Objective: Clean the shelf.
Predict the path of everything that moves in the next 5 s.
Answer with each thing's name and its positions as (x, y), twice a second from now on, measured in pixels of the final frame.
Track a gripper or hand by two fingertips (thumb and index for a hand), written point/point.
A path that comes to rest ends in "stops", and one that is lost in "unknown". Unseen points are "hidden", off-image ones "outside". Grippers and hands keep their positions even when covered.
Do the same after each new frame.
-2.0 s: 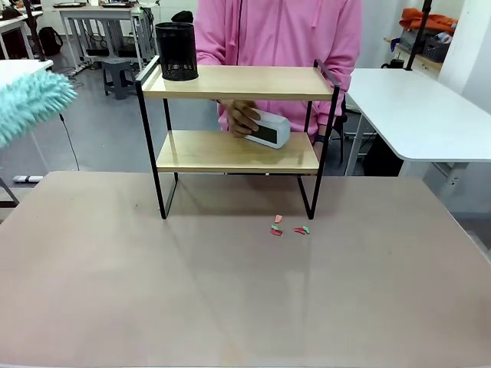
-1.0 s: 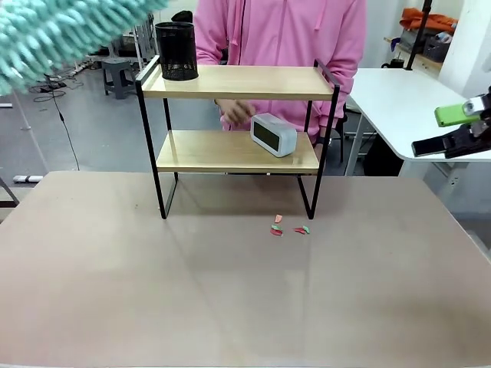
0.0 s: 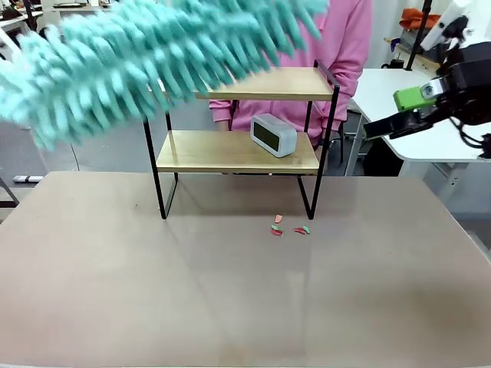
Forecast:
turquoise microfiber duster: (142, 65) (167, 123) (191, 181) (211, 226) (211, 220) (211, 213) (212, 210) (214, 213) (228, 197) (315, 115) (413, 94)
robot's left gripper: outside (3, 234)/(13, 240) (76, 240)/(82, 243) (74, 237)/(80, 240) (78, 232)/(84, 236) (80, 228)/(85, 231) (80, 224)/(86, 228) (54, 194)/(99, 224) (27, 112)/(70, 149) outside outside/(20, 144)
robot's right gripper: (365, 133)/(394, 101) (360, 126)/(399, 79) (333, 179)/(359, 129) (323, 216)/(337, 178) (316, 222)/(332, 188) (315, 224)/(327, 202) (318, 220)/(322, 213) (320, 219)/(323, 213) (337, 215)/(341, 208) (409, 160)/(418, 152) outside

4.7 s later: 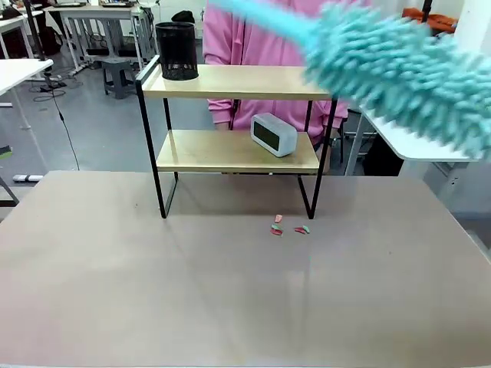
turquoise microfiber duster: (368, 65) (442, 113) (473, 139) (475, 143) (476, 141) (474, 141) (466, 133) (437, 96) (322, 23) (319, 22) (316, 20)
hand on the right: (314, 163)/(318, 174) (315, 164)/(319, 175) (341, 159)/(345, 168) (400, 133)/(414, 145) (449, 120)/(448, 131) (461, 121)/(445, 128) (448, 117)/(433, 125) (400, 100)/(391, 112) (310, 55)/(315, 64) stops
robot's left gripper: outside/(9, 149) outside/(18, 149) outside/(17, 150) outside/(17, 150) outside/(17, 150) outside/(17, 150) outside/(17, 150) outside/(17, 150) outside/(17, 150) (6, 99)/(48, 146) (113, 151)/(135, 198)
robot's right gripper: (475, 125)/(486, 116) outside outside outside outside outside outside outside outside (459, 187)/(475, 128) (455, 201)/(464, 144)

